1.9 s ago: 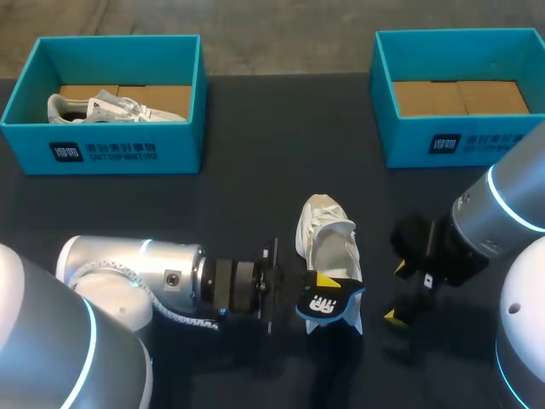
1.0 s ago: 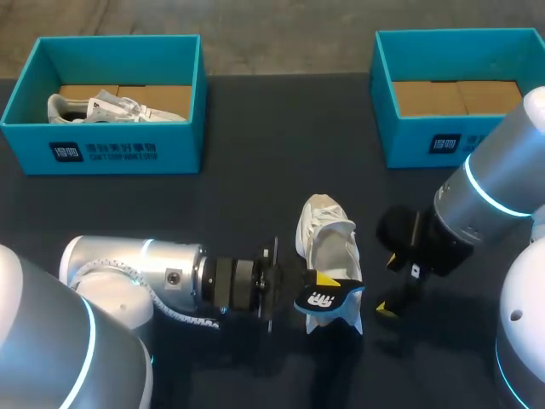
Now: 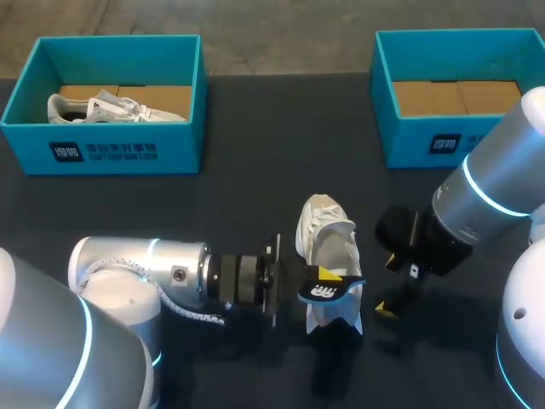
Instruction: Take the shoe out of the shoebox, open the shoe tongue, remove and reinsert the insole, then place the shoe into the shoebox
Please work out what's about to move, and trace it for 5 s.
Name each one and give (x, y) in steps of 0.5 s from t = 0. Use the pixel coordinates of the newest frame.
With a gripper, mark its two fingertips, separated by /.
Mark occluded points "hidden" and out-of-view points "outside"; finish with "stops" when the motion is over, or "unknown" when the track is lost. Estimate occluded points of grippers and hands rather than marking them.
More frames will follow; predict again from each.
black insole with blue edge: (331, 290) (332, 288) (333, 286) (333, 285) (333, 285) (333, 282) (334, 279) (337, 278) (339, 283) stops
robot's left gripper: (341, 283)/(341, 286) (342, 282)/(342, 285) (340, 278)/(340, 281) (340, 278)/(340, 281) (339, 279)/(339, 282) (339, 278)/(339, 281) (338, 274)/(338, 277) (338, 272)/(338, 275) (341, 271)/(341, 279) stops

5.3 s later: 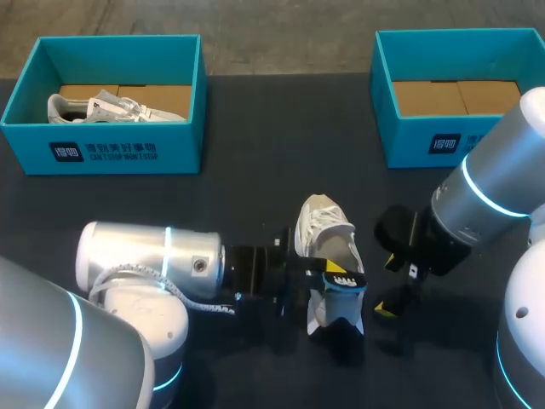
black insole with blue edge: (341, 279) (339, 273) (339, 269) (338, 269) (338, 272) (337, 267) (336, 263) (336, 261) stops

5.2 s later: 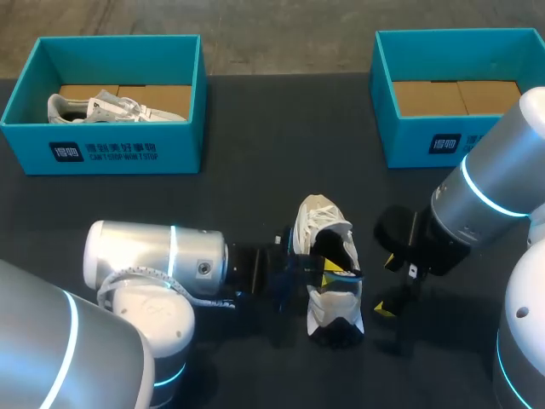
robot's left gripper: (340, 272)/(340, 275) (347, 271)/(345, 283) (343, 281)/(343, 285) (340, 274)/(340, 277) (345, 269)/(343, 282) (338, 280)/(337, 283) (340, 277)/(340, 280) (338, 270)/(334, 291) (327, 271)/(322, 291) (315, 263)/(311, 272) (307, 263)/(306, 264)
robot's right gripper: (381, 311)/(390, 272) (381, 311)/(390, 272) (381, 311)/(390, 272) (381, 311)/(390, 272) (381, 311)/(390, 272) (381, 311)/(390, 272) (381, 311)/(390, 272) (381, 311)/(390, 272) (381, 311)/(390, 272) (387, 308)/(394, 269) (430, 286)/(430, 247)

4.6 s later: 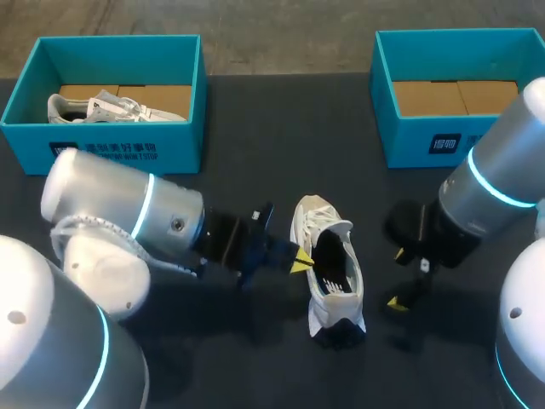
robot's left gripper: (310, 263)/(309, 266) (307, 262)/(307, 263) (309, 259)/(309, 260) (315, 257)/(314, 257) (325, 273)/(324, 273) (323, 282)/(322, 282) (323, 296)/(322, 295) (323, 300)/(323, 300) (331, 299)/(330, 299) (333, 311)/(332, 311) (338, 302)/(338, 302)
robot's right gripper: (395, 305)/(400, 266) (437, 285)/(436, 246) (451, 287)/(450, 246) (490, 273)/(485, 233) (501, 277)/(495, 235) stops

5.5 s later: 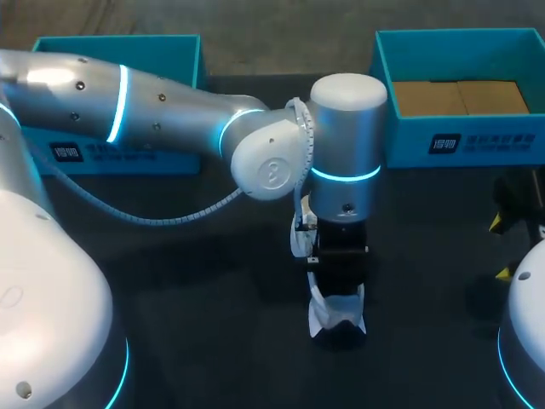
robot's left gripper: (334, 305)/(333, 305) (334, 302)/(334, 302) (334, 305)/(333, 305) (336, 284)/(335, 284) (329, 272)/(328, 272) (340, 269)/(310, 272) (347, 263)/(300, 271) (343, 249)/(297, 257) (341, 228)/(294, 237) (330, 198)/(283, 209) (319, 211)/(301, 214)

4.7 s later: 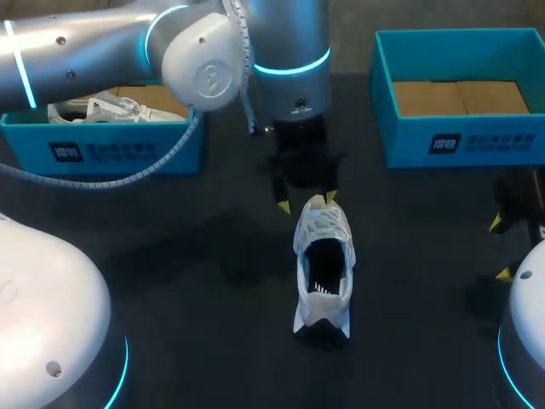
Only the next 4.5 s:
robot's left gripper: (324, 202)/(289, 210) (322, 222)/(307, 225) (329, 252)/(316, 253) (328, 253)/(314, 255) (336, 243)/(320, 247) (337, 221)/(294, 242) (339, 235)/(305, 266) (330, 229)/(317, 272) (323, 258)/(331, 301) (319, 279)/(326, 322)

